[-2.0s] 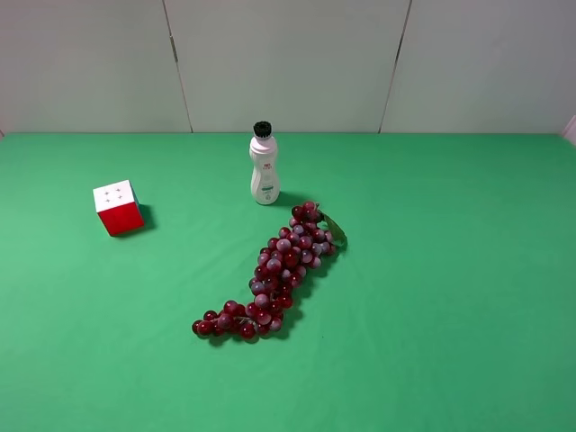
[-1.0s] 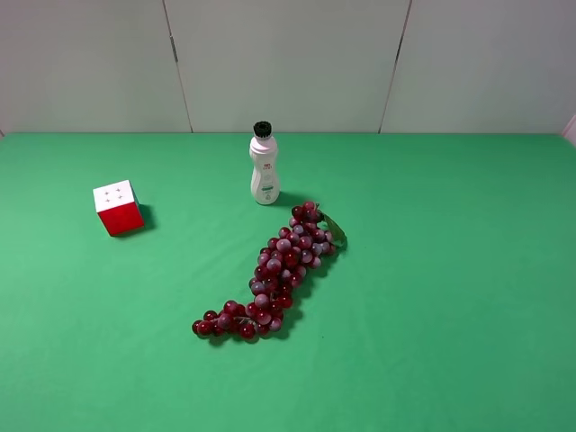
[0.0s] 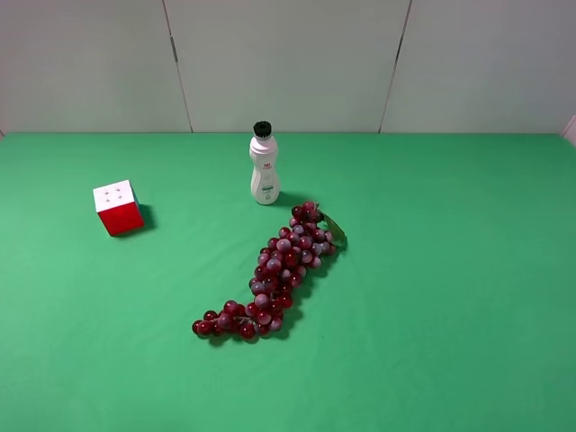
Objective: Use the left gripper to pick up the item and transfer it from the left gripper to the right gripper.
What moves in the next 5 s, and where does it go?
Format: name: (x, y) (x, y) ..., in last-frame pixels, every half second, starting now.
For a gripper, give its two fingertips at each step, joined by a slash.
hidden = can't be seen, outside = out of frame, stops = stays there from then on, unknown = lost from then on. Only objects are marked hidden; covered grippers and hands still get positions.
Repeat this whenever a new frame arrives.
Rubik's cube: (119, 208) (119, 208) (119, 208) (119, 208) (119, 208) (119, 208) (119, 208) (118, 202) (117, 195) (112, 184) (88, 146)
left gripper: outside outside outside (56, 197)/(139, 181) (73, 200)/(149, 186) (91, 215)/(162, 200) (90, 223)/(157, 205) (92, 215)/(151, 200) (94, 207)/(145, 194) (92, 194)/(136, 183) (64, 158)/(118, 147)

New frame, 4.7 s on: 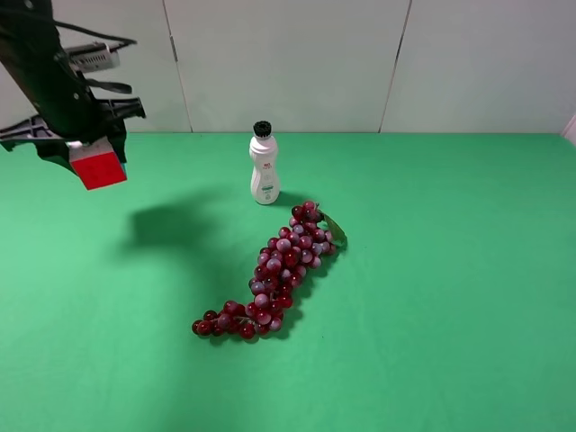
Rubik's cube: (97, 161) (80, 134) (132, 140) (220, 142) (288, 128) (311, 120) (326, 108) (340, 91) (348, 78) (355, 65) (414, 63)
left gripper: (76, 172)/(124, 161) (55, 147)/(114, 135) (106, 152)/(167, 142) (192, 154)/(256, 139) (256, 141)/(325, 114) (278, 135)/(350, 101) (293, 125)/(365, 86) (307, 113)/(379, 61) (314, 104)/(387, 44) (322, 94)/(394, 27) (378, 96)/(457, 23)
right gripper: outside outside outside outside outside (492, 136)/(553, 115) (426, 120)/(485, 78) (385, 134)/(444, 81) (372, 123)/(429, 67) (360, 111)/(415, 54) (359, 101)/(418, 44)

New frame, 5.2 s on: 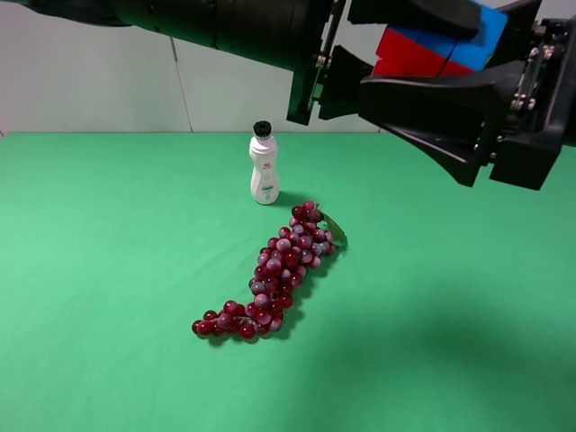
Rubik's cube: (433, 62) (440, 56) (414, 106) (394, 127) (386, 125) (387, 123) (387, 123) (388, 127) (388, 129) (391, 128) (394, 126)
left gripper: (396, 97)/(478, 23) (402, 92)/(487, 15) (379, 133)/(450, 83) (369, 153)/(430, 108) (363, 151)/(419, 103) (364, 151)/(419, 101) (364, 151)/(419, 100) (363, 153)/(421, 91) (360, 151)/(418, 74) (341, 140)/(384, 52) (268, 109)/(298, 23)
right gripper: (359, 97)/(419, 41) (359, 99)/(419, 41) (333, 139)/(386, 86) (328, 150)/(376, 97) (332, 154)/(380, 100) (339, 152)/(377, 105) (343, 151)/(377, 109) (344, 152)/(377, 112) (345, 154)/(378, 113) (347, 154)/(380, 114) (350, 152)/(383, 113)

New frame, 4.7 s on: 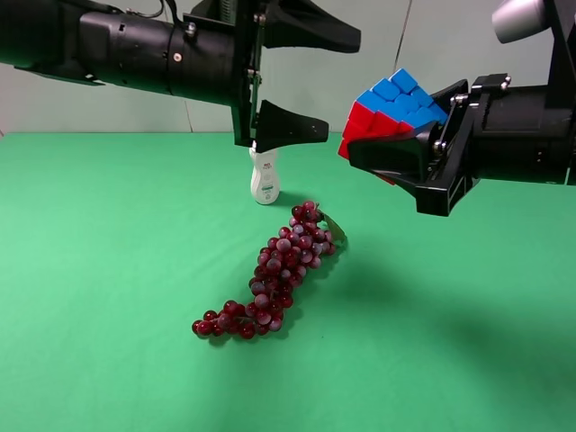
Rubik's cube: (392, 127) (394, 126) (398, 125) (399, 125) (400, 124) (404, 123) (410, 122) (407, 173) (413, 217) (437, 233) (443, 243)
left gripper: (328, 132)/(360, 41) (234, 95)/(263, 12) (47, 72)/(104, 30) outside outside outside outside outside outside outside outside
right gripper: (348, 153)/(382, 113) (351, 152)/(383, 113) (354, 150)/(387, 111) (355, 149)/(388, 110) (356, 148)/(389, 109) (361, 146)/(393, 108) (367, 144)/(398, 107) (373, 190)/(399, 160) (385, 230)/(406, 205) (405, 239)/(425, 219) (410, 242)/(423, 224)

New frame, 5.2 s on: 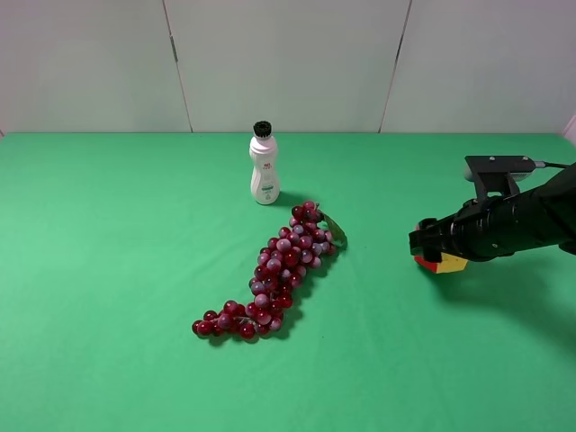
right gripper: (409, 242)/(419, 225) (413, 217)/(428, 199) (416, 192)/(436, 172) (432, 156)/(464, 136) (466, 104)/(516, 88) (500, 69)/(560, 49) outside outside outside outside outside

